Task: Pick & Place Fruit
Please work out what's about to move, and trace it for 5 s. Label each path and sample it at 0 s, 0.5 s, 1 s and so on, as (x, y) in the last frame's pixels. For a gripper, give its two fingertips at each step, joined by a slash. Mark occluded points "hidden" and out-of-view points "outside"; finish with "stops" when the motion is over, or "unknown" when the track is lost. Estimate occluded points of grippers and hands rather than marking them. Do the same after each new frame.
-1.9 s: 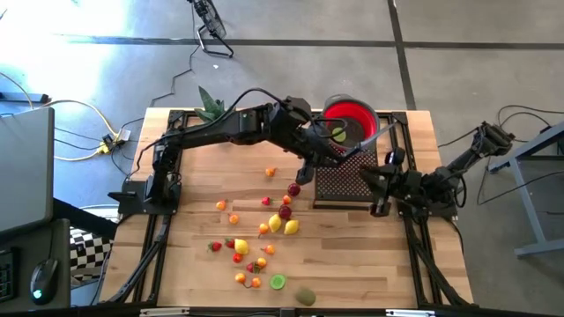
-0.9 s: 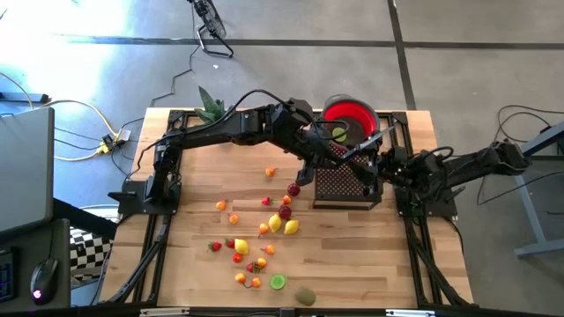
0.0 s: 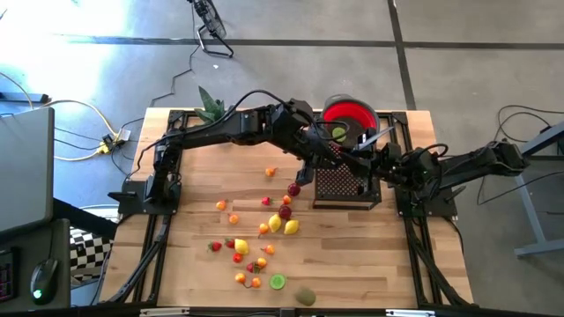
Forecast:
black-handled knife: (365, 144) (365, 144) (364, 145) (361, 147) (354, 150) (348, 149) (340, 150) (337, 158) (339, 167) (343, 175) (346, 179)
robot's left gripper: (337, 163)/(336, 167) (340, 154)/(338, 168) (343, 151)/(341, 167) (346, 152)/(343, 168) (314, 157)/(312, 173) (266, 159)/(266, 174) (236, 159)/(236, 174) (232, 157)/(232, 172) stops
robot's right gripper: (341, 152)/(341, 148) (340, 153)/(340, 149) (339, 154)/(339, 150) (338, 155)/(338, 151) (335, 157)/(335, 153) (329, 153)/(330, 150) (319, 146)/(321, 143) (323, 158)/(325, 154) (347, 176)/(348, 172) (351, 179)/(352, 175) (355, 183)/(357, 180)

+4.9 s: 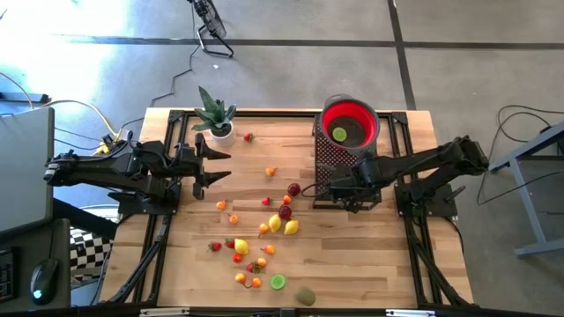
robot's right gripper: (355, 182)/(356, 179) (357, 185)/(359, 181) (356, 186)/(360, 179) (353, 184)/(355, 180) (336, 189)/(336, 188) (320, 191)/(320, 191) (327, 188)/(327, 188) (343, 187)/(343, 187) (348, 193)/(348, 192) (347, 191)/(347, 191) (346, 178)/(345, 178)

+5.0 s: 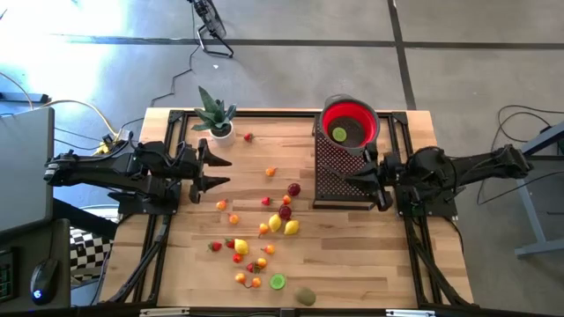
robot's left gripper: (232, 165)/(231, 179) (233, 167)/(231, 180) (229, 160)/(230, 173) (223, 170)/(225, 182) (219, 188)/(224, 198) (216, 189)/(222, 200) (217, 191)/(223, 201) (213, 196)/(220, 205) (215, 200)/(222, 208) (215, 201)/(222, 209) (217, 206)/(224, 214)
robot's right gripper: (346, 178)/(345, 178) (335, 182)/(335, 182) stops

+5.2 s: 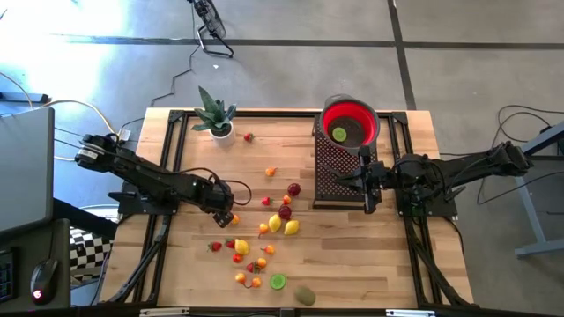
orange-red cherry: hidden hidden hidden hidden (232, 203) (248, 195) (252, 183) (255, 173) stops
robot's left gripper: (217, 205)/(224, 214) (217, 206)/(225, 214) (218, 207)/(222, 212) (222, 207)/(226, 211) (232, 205)/(235, 210) (250, 195)/(251, 201) (259, 172)/(259, 179) (260, 174)/(259, 181) stops
robot's right gripper: (335, 180)/(335, 180) (335, 180)/(335, 180) (335, 180)/(335, 180) (335, 180)/(335, 180) (335, 182)/(335, 182) (336, 180)/(336, 179) (332, 176)/(332, 175) (303, 169)/(304, 162) (272, 179)/(272, 168) (264, 175)/(265, 164) (264, 177)/(264, 166)

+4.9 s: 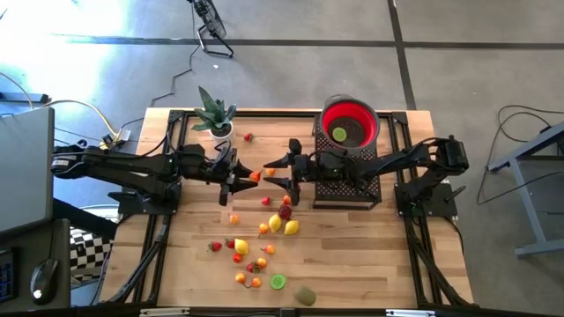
orange-red cherry: (255, 177) (259, 177) (259, 177) (258, 178) (259, 178) (259, 178) (275, 161) (315, 130) (335, 119) (345, 122) (345, 125)
robot's left gripper: (260, 178)/(259, 185) (264, 178)/(263, 185) (264, 179)/(263, 186) (264, 179)/(263, 186) (264, 177)/(263, 185) (263, 173)/(261, 185) (255, 165)/(254, 179) stops
robot's right gripper: (264, 177)/(264, 167) (264, 177)/(265, 167) (264, 175)/(264, 169) (264, 172)/(264, 171) (264, 172)/(264, 172) (264, 173)/(264, 173) (280, 156)/(280, 156) (318, 126)/(318, 126) (338, 115)/(338, 115) (346, 116)/(346, 116) (344, 120)/(344, 120)

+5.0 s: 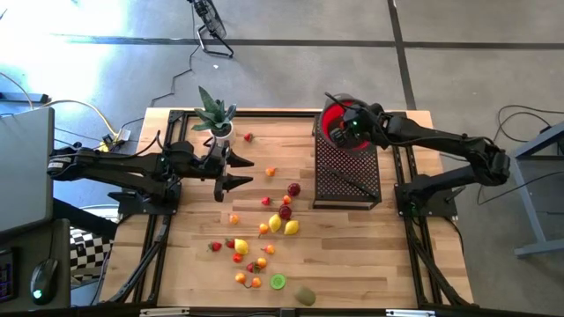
robot's left gripper: (255, 165)/(254, 179) (255, 165)/(254, 179) (255, 165)/(254, 179) (255, 166)/(254, 179) (255, 166)/(254, 180) (255, 166)/(254, 180) (254, 173)/(253, 184) (252, 181)/(252, 190) (251, 190)/(250, 198) (245, 201)/(245, 209) (241, 202)/(242, 210)
robot's right gripper: (344, 120)/(344, 120) (342, 120)/(346, 117) (340, 115)/(343, 113) (320, 147)/(320, 147) (315, 167)/(315, 167) (312, 174)/(312, 174) (302, 179)/(302, 178) stops

